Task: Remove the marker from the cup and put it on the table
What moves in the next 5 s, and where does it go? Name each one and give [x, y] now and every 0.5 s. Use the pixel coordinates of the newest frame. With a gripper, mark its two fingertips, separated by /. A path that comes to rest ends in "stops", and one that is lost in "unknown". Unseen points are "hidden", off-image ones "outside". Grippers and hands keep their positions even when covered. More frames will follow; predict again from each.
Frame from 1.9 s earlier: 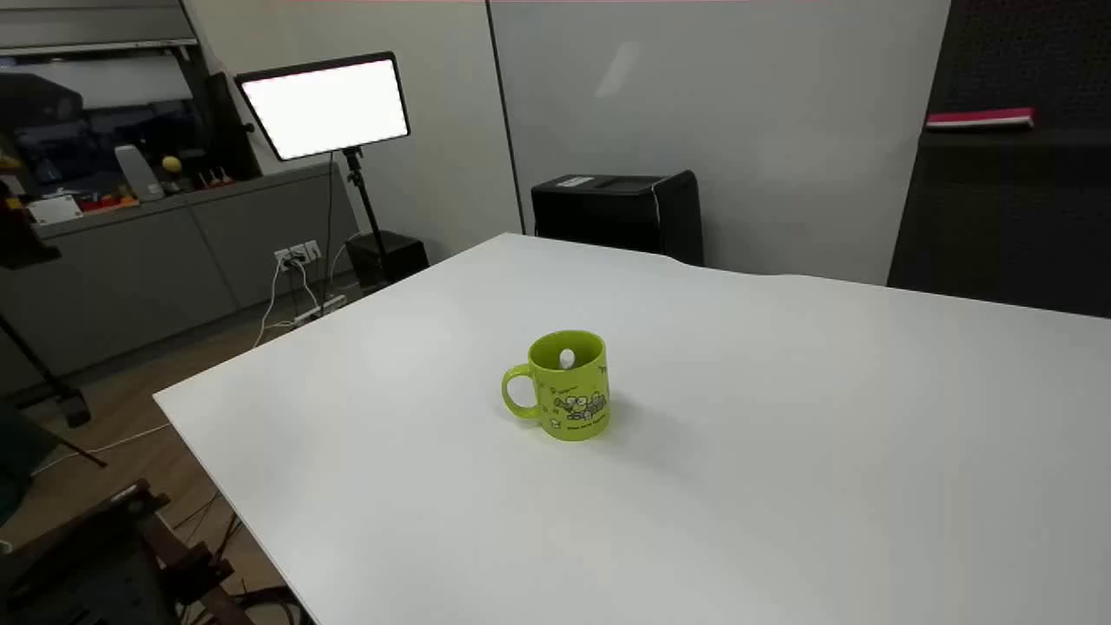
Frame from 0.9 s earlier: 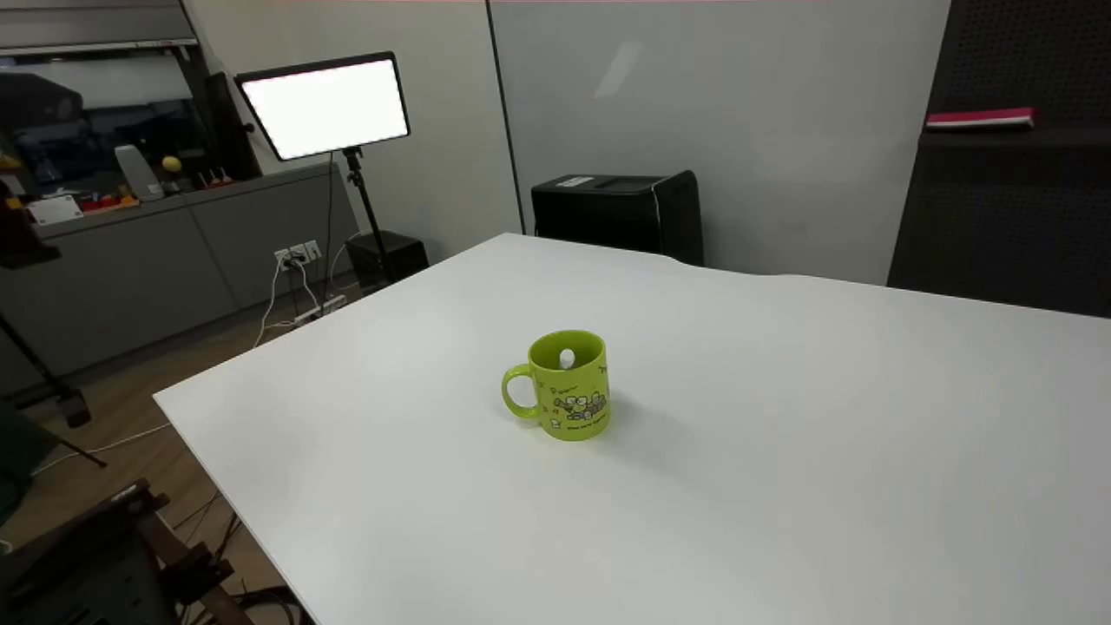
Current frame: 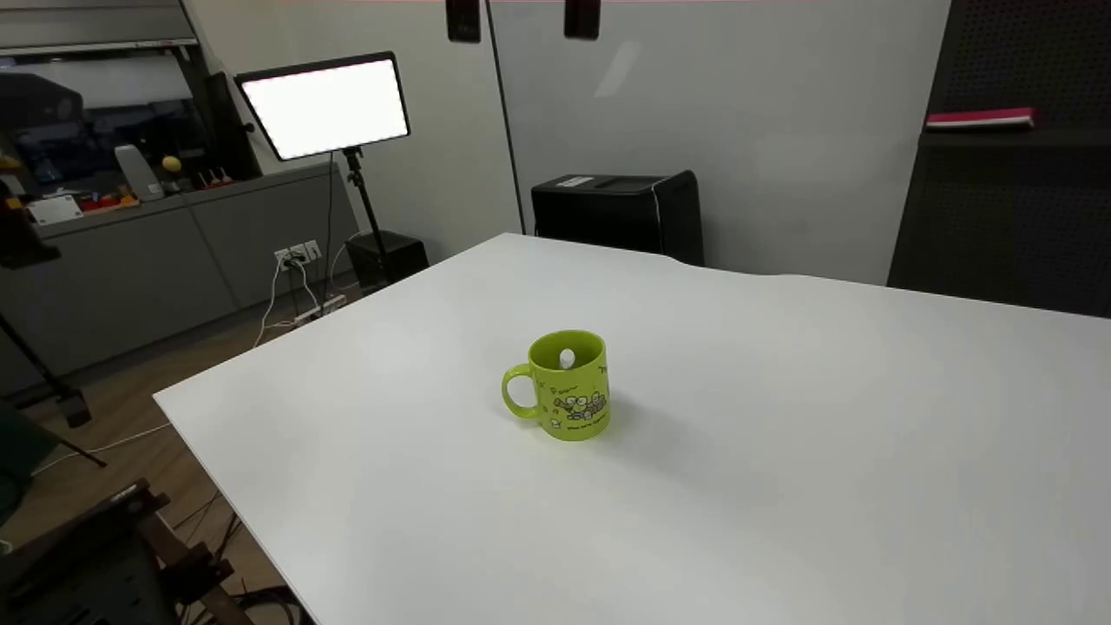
gripper: [581, 38]/[473, 41] [575, 124]/[489, 110] [579, 180]/[502, 158] [577, 218]/[505, 191] [577, 217]/[505, 190] [575, 253]/[504, 222] [598, 295]/[529, 262] [614, 333]/[547, 299] [616, 353]/[550, 321] [609, 359]/[545, 328] [606, 372]/[544, 340]

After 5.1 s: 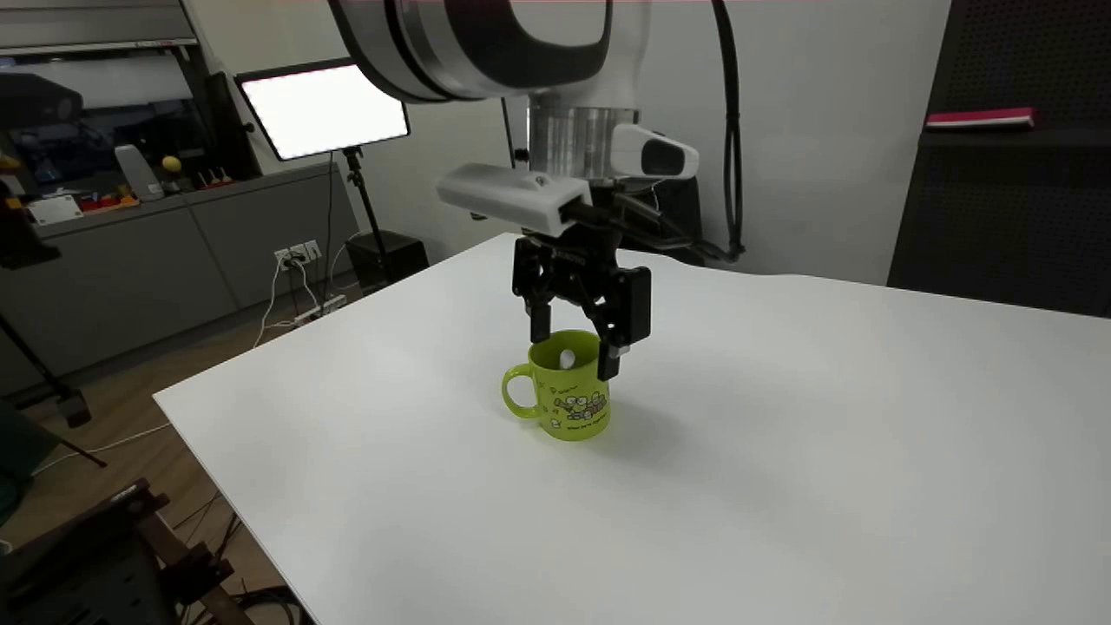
white marker with blue cap: [569, 384] [569, 384] hidden hidden [571, 380] [573, 380] [575, 379] [579, 378] [611, 354] [642, 301] [698, 243]
green cartoon mug: [561, 385] [561, 385] [561, 385] [561, 385] [561, 385] [562, 386] [563, 387] [565, 387] [578, 387] [598, 386] [599, 385]
gripper: [606, 374]/[544, 341] [591, 386]/[556, 366] [576, 381]/[574, 380] [599, 373]/[574, 361] [626, 351]/[569, 328] [621, 339]/[561, 318] [609, 361]/[578, 348] [607, 354]/[590, 347] [633, 318]/[621, 314] [671, 256]/[658, 253] [725, 189]/[710, 189]

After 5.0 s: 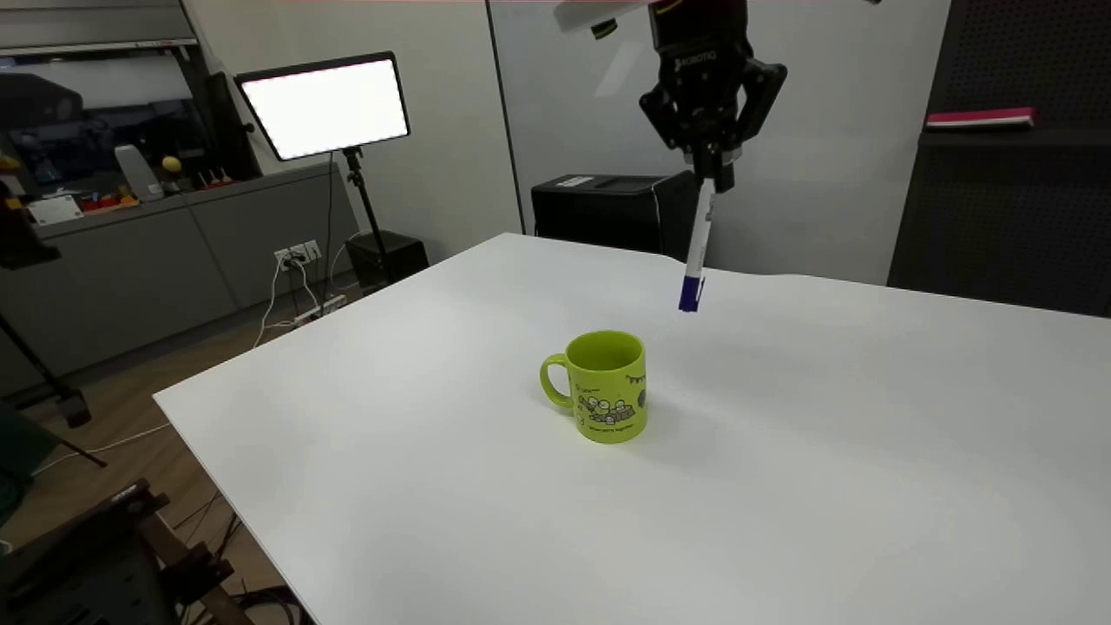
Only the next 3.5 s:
white marker with blue cap: [698, 243] [755, 306] [730, 384] [710, 439] [690, 483] [672, 481] stops
gripper: [725, 189]/[710, 189] [780, 240]/[763, 240] [768, 331]/[751, 327] [746, 380]/[731, 373] [745, 419]/[719, 406] [762, 419]/[695, 387] [756, 331]/[672, 308] [687, 262]/[606, 251]

